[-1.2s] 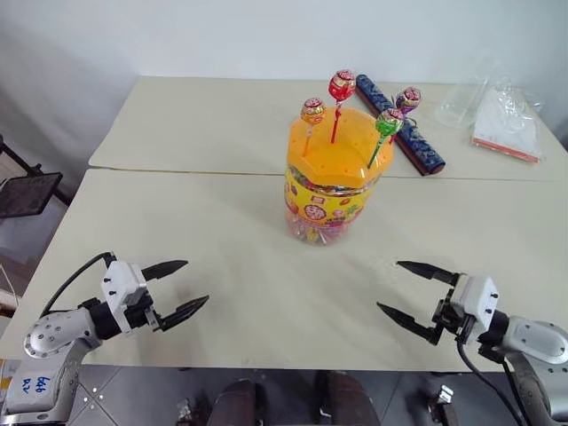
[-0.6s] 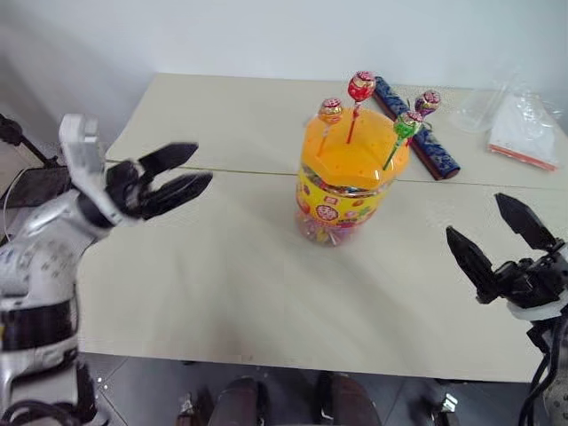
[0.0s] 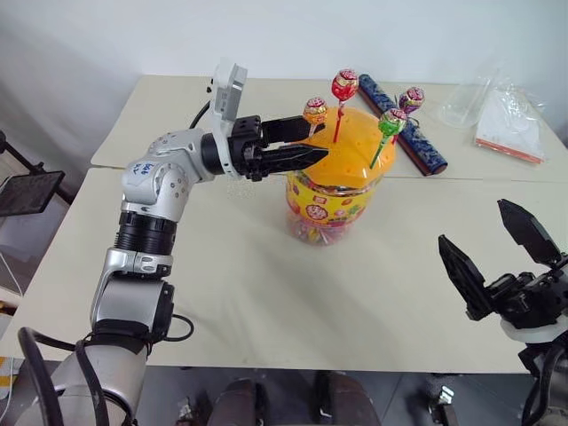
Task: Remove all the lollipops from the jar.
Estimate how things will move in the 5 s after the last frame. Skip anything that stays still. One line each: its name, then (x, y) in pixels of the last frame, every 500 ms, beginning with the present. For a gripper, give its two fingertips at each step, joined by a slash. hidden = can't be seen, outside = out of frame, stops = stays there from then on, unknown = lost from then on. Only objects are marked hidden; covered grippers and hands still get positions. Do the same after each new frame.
orange lollipop: (313, 125) (272, 138) (182, 203) (161, 265) (171, 259) hidden hidden hidden hidden hidden (155, 258)
red lollipop: (343, 103) (347, 104) (347, 104) (355, 105) (354, 104) (350, 104) (354, 104) (358, 104) (354, 91) (283, 116) (185, 234)
green lollipop: (388, 137) (393, 138) (391, 138) (398, 139) stops
left gripper: (325, 125)/(329, 152) (272, 136)/(276, 141) (187, 201)/(190, 204) (169, 223)/(176, 237) (238, 134)/(250, 164) (330, 101)/(338, 128) (335, 101)/(340, 118) (341, 105)/(344, 114) (352, 108)/(355, 116) (284, 128)/(286, 131) (182, 241)/(186, 245)
right gripper: (498, 200)/(439, 235) (447, 212)/(405, 259) (380, 235)/(367, 297) (415, 227)/(397, 278) (499, 194)/(456, 233) (538, 184)/(483, 216) (515, 182)/(463, 217) (496, 181)/(447, 219) (492, 185)/(445, 224) (446, 205)/(416, 256) (374, 237)/(369, 299)

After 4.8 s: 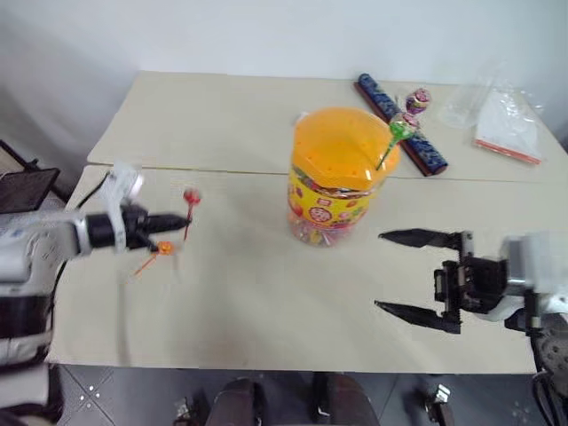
orange lollipop: (154, 257) (155, 258) (154, 262) (151, 264) (151, 264) (152, 267) (152, 267) (150, 268) (150, 268) (150, 268) hidden
red lollipop: (191, 212) (176, 267) (182, 282) stops
purple lollipop: (412, 116) (412, 116) (408, 115) (402, 114) (402, 114) (451, 147) (463, 240) (424, 270) (418, 269) (412, 268) (411, 268)
green lollipop: (398, 139) (397, 138) (394, 138) (387, 137) (389, 138) (387, 141) (389, 142) (388, 142) (390, 143) (393, 144) (451, 165)
left gripper: (188, 219)/(190, 223) (173, 273)/(179, 279) (145, 212)/(168, 232) (201, 173)/(213, 212) (212, 167)/(225, 204) (237, 177)/(245, 221) (264, 209)/(267, 263) (255, 209)/(258, 259) (239, 193)/(245, 238) (224, 176)/(232, 216) (240, 192)/(247, 236)
right gripper: (378, 235)/(374, 302) (367, 239)/(362, 294) (421, 188)/(390, 227) (424, 109)/(389, 136) (392, 113)/(371, 130) (436, 142)/(430, 146) (473, 236)/(465, 247) (453, 248)/(439, 266) (414, 201)/(404, 214) (375, 155)/(369, 163) (433, 165)/(423, 174)

